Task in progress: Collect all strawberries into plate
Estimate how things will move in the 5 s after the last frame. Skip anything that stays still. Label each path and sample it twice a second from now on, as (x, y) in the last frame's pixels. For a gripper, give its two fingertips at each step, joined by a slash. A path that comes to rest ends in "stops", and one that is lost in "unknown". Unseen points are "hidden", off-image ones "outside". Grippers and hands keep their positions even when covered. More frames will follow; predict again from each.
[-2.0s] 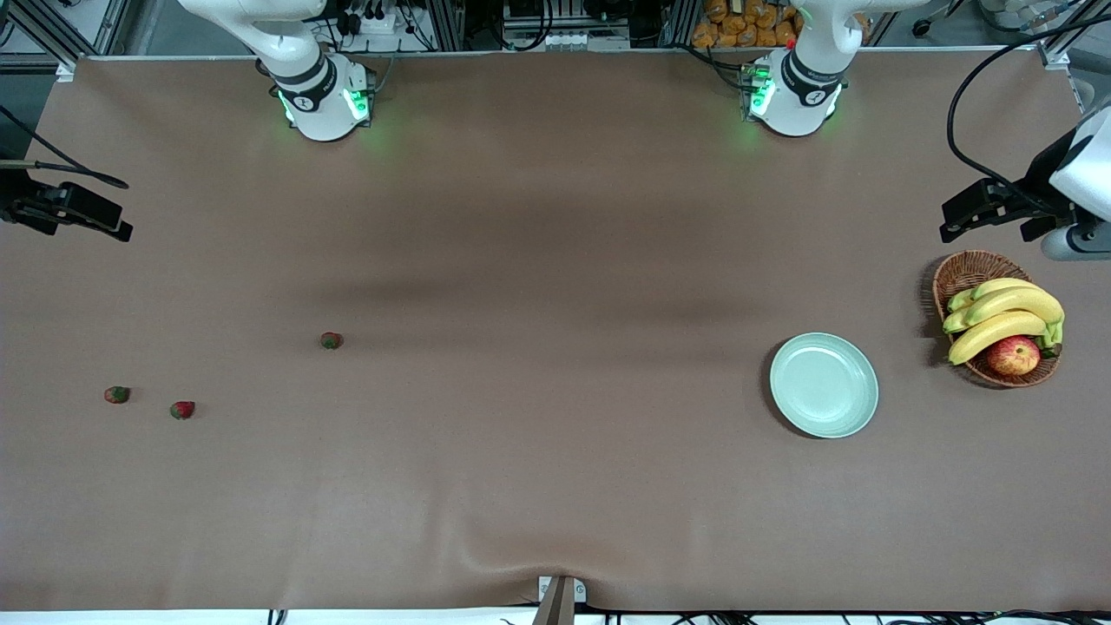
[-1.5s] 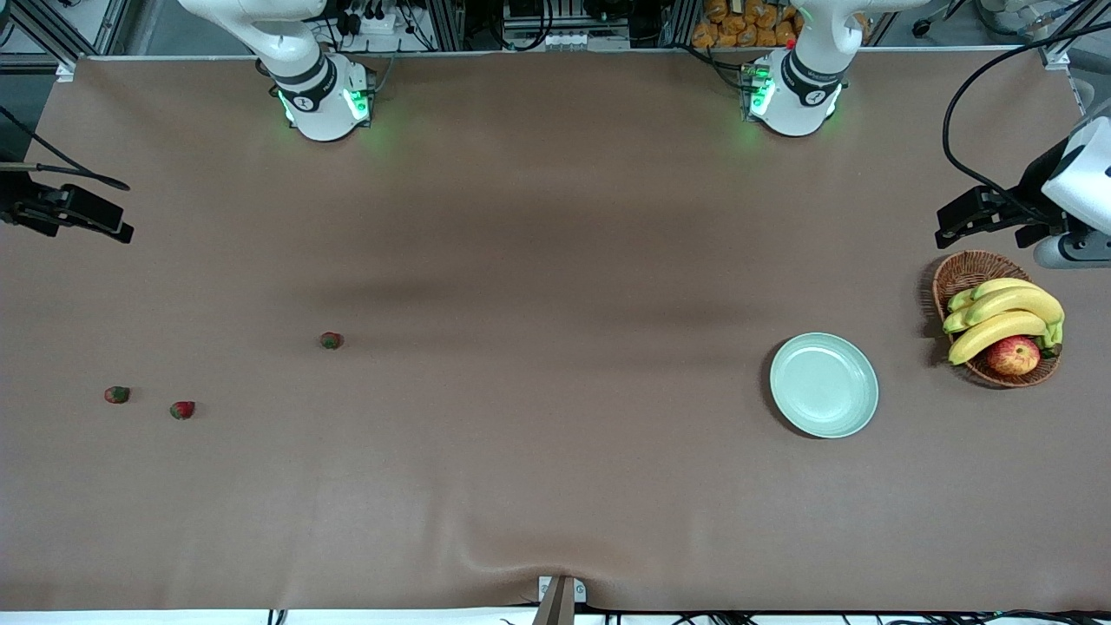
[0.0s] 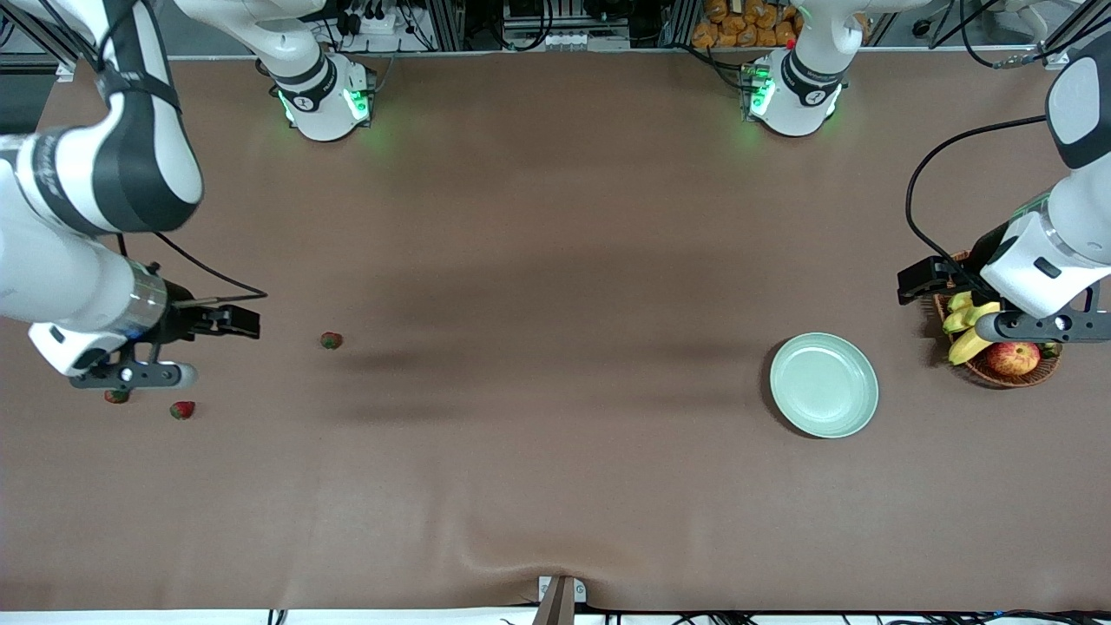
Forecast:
robot's right gripper: (196, 334)/(255, 332) (256, 365)/(310, 363) (279, 364)/(329, 361) (302, 350)/(347, 347) (315, 339)/(358, 335) (320, 339)/(352, 336) (325, 342)/(341, 340) (352, 375)/(369, 370) (459, 374)/(476, 367) (541, 372)/(557, 364) (602, 345)/(617, 337)

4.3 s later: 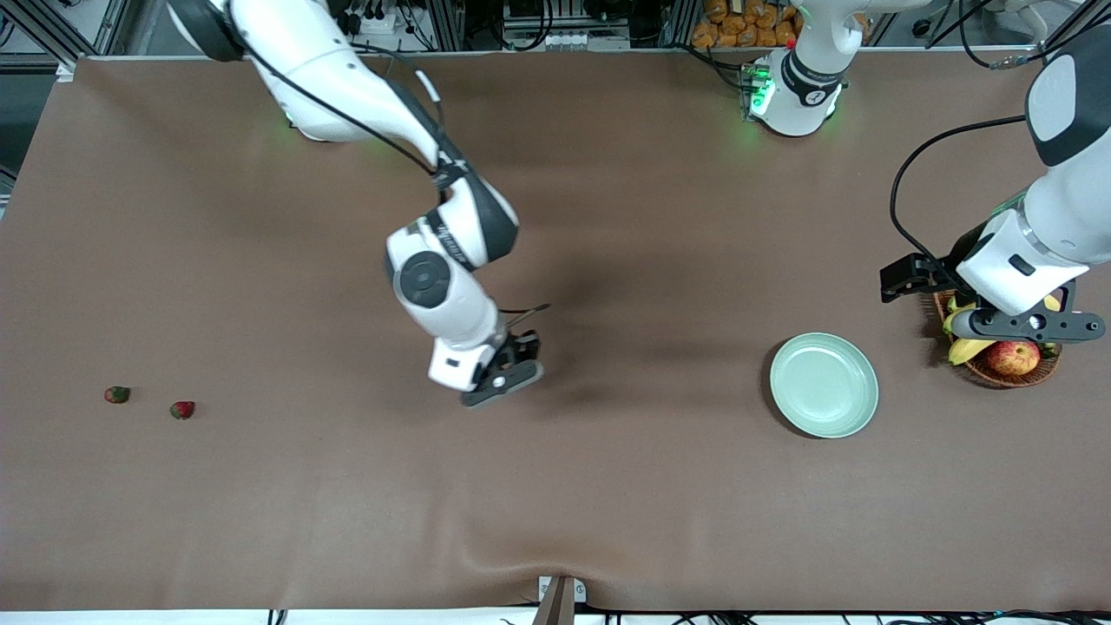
robot's left gripper: (886, 297)/(954, 300) (883, 298)/(951, 302) (880, 299)/(947, 302) (822, 328)/(880, 334) (750, 348)/(805, 350) (668, 344)/(712, 316) (621, 353)/(649, 316) (621, 356)/(641, 317) (622, 352)/(640, 317) (625, 343)/(634, 327) (659, 346)/(668, 333)
robot's right gripper: (511, 377)/(527, 369) (588, 352)/(604, 344) (618, 338)/(632, 330) (611, 348)/(642, 329) (546, 386)/(593, 366) (403, 420)/(458, 412) (234, 454)/(291, 456) (146, 449)/(200, 454) (122, 425)/(170, 432) (148, 412)/(192, 412) (152, 413)/(196, 410)

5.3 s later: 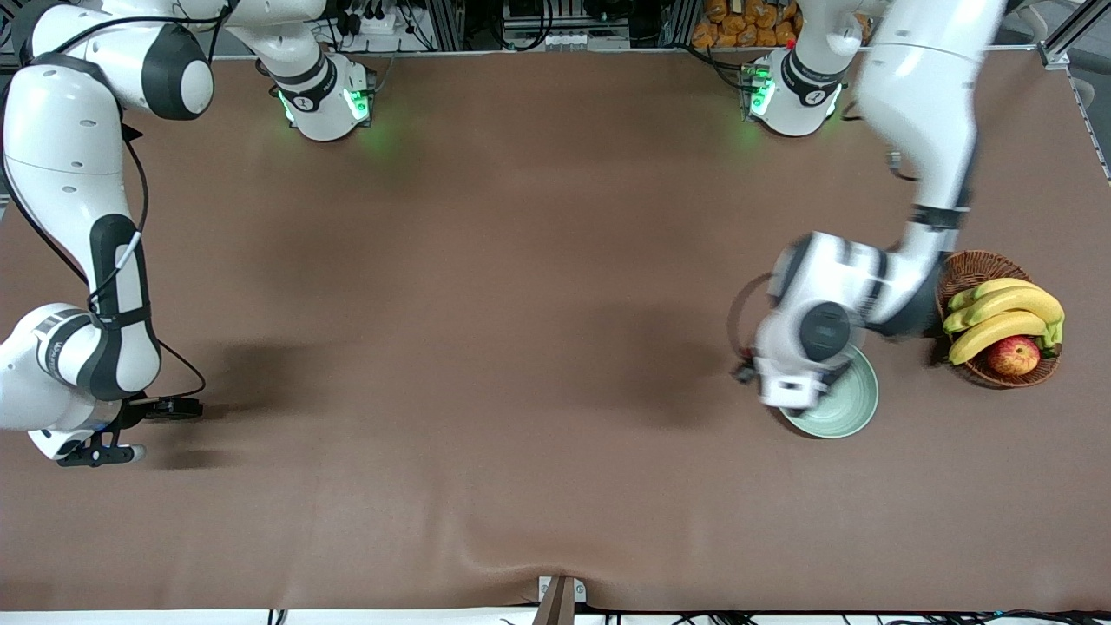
strawberry: hidden (790, 370) (810, 383) (825, 392) stops
robot's left gripper: (752, 362)/(764, 350) (842, 383)/(856, 374) (823, 398)/(852, 382) (833, 398)/(877, 375) (864, 364)/(919, 344) (909, 328)/(976, 314) (918, 313)/(989, 302) (936, 289)/(1011, 282) (962, 253)/(1038, 251) (938, 243)/(1010, 242) (812, 302)/(874, 313)
robot's right gripper: (153, 413)/(197, 410) (166, 409)/(195, 407) (176, 412)/(191, 410) (223, 442)/(239, 437) (347, 441)/(362, 431) (483, 401)/(494, 388) (561, 382)/(569, 367) (566, 393)/(574, 379) (560, 404)/(577, 381) (498, 441)/(534, 404) (303, 465)/(354, 439)

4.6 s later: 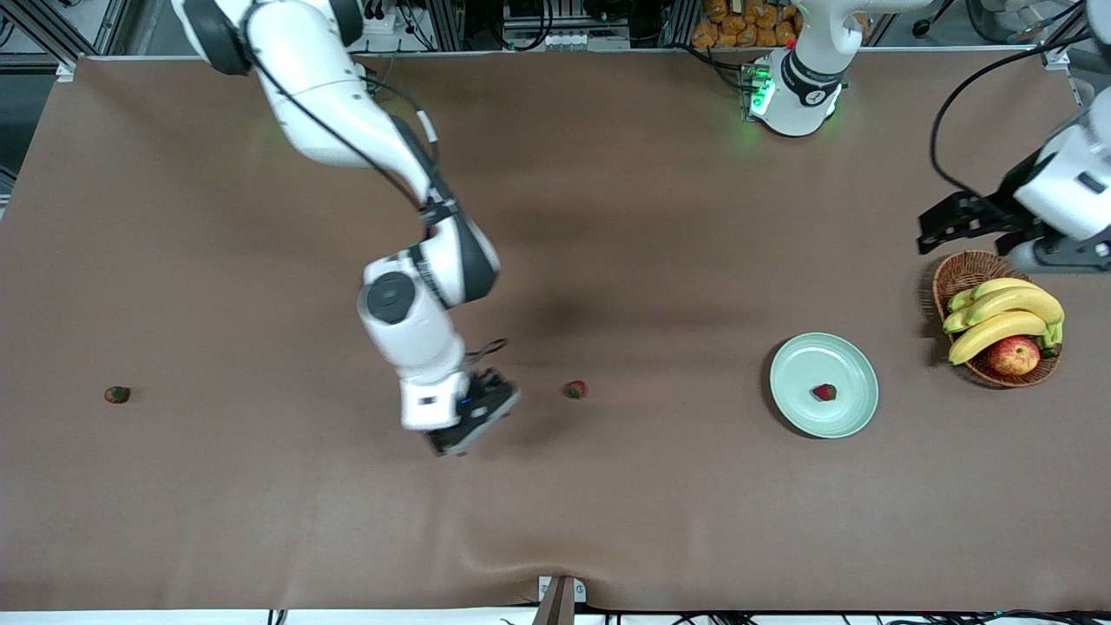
strawberry: (576, 389) (576, 389) (576, 389) hidden hidden hidden hidden hidden hidden hidden (804, 359)
strawberry: (116, 394) hidden (116, 394) (116, 394) hidden hidden hidden hidden hidden (223, 474) (367, 462)
robot's left gripper: (918, 251)/(988, 253) (747, 332)/(804, 345) (621, 366)/(671, 379) (565, 382)/(610, 393) (564, 387)/(595, 396) (567, 396)/(583, 400) (659, 395)/(679, 397) (796, 377)/(815, 378) (803, 364)/(820, 363) (798, 370)/(837, 368) (821, 378)/(872, 374)
robot's right gripper: (455, 453)/(495, 418) (244, 464)/(298, 442) (54, 427)/(112, 419) (61, 405)/(112, 401) (65, 394)/(113, 392) (86, 392)/(131, 391) (93, 394)/(131, 392) (107, 397)/(124, 397) (112, 447)/(132, 441) (215, 480)/(234, 469) (355, 470)/(370, 455)

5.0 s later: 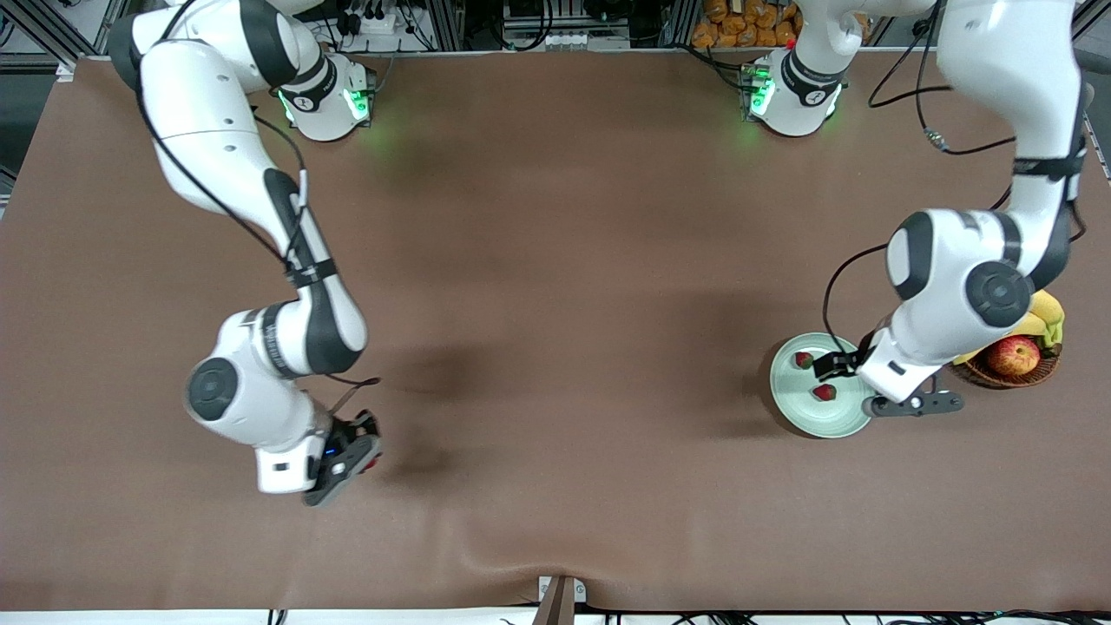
strawberry: (370, 462) hidden hidden hidden hidden (578, 354) (578, 354) hidden hidden hidden hidden
robot's left gripper: (821, 378)/(873, 374) (870, 333)/(932, 328) (908, 304)/(973, 298) (912, 303)/(976, 296) (911, 303)/(975, 296) (893, 301)/(958, 297) (795, 333)/(858, 340) (625, 354)/(678, 372) (561, 351)/(607, 358) (556, 353)/(589, 353) (567, 355)/(584, 355)
robot's right gripper: (357, 469)/(371, 454) (461, 435)/(472, 418) (541, 395)/(548, 378) (578, 356)/(583, 340) (565, 380)/(578, 342) (444, 459)/(475, 417) (302, 477)/(346, 443) (187, 391)/(237, 360) (146, 305)/(205, 289) (110, 240)/(171, 237) (51, 223)/(118, 225)

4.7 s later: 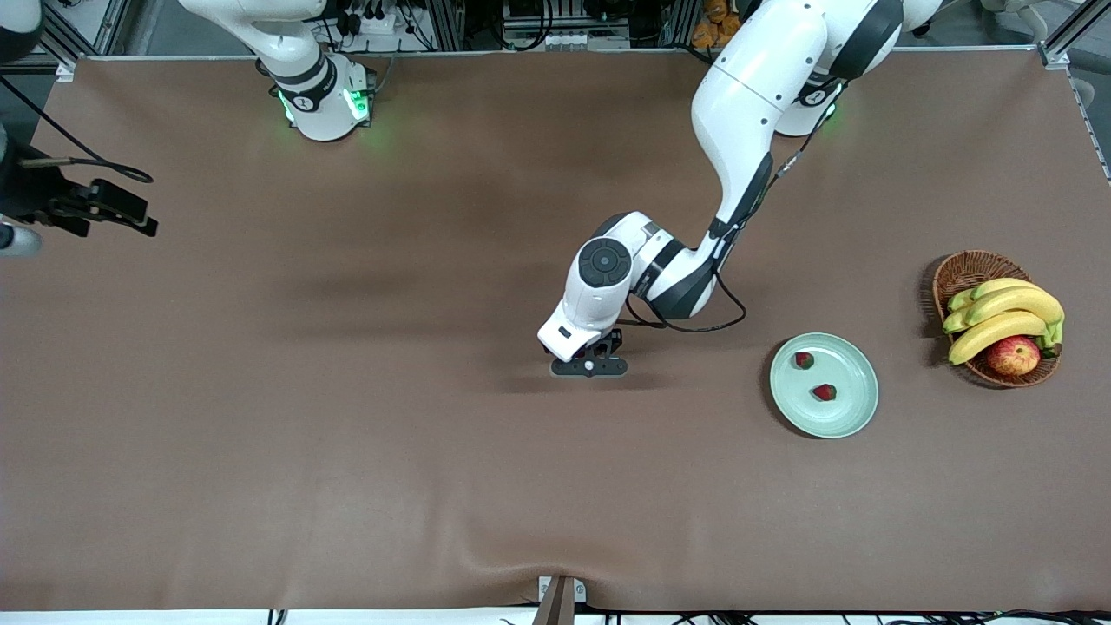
robot's left gripper: (559, 354)/(590, 354) (568, 355)/(583, 355) (590, 364)/(606, 362) (698, 377)/(716, 375) (793, 381)/(811, 380) (821, 377)/(838, 377) (817, 378)/(858, 379) (866, 381)/(922, 381) (918, 359)/(983, 358) (941, 310)/(1013, 308) (937, 298)/(1009, 296)
robot's right gripper: (90, 231)/(152, 230) (42, 221)/(111, 223) (44, 224)/(111, 228) (57, 226)/(123, 230) (63, 229)/(129, 232) (66, 232)/(130, 234) (64, 232)/(129, 235) (66, 233)/(131, 235) (58, 233)/(124, 235) stops

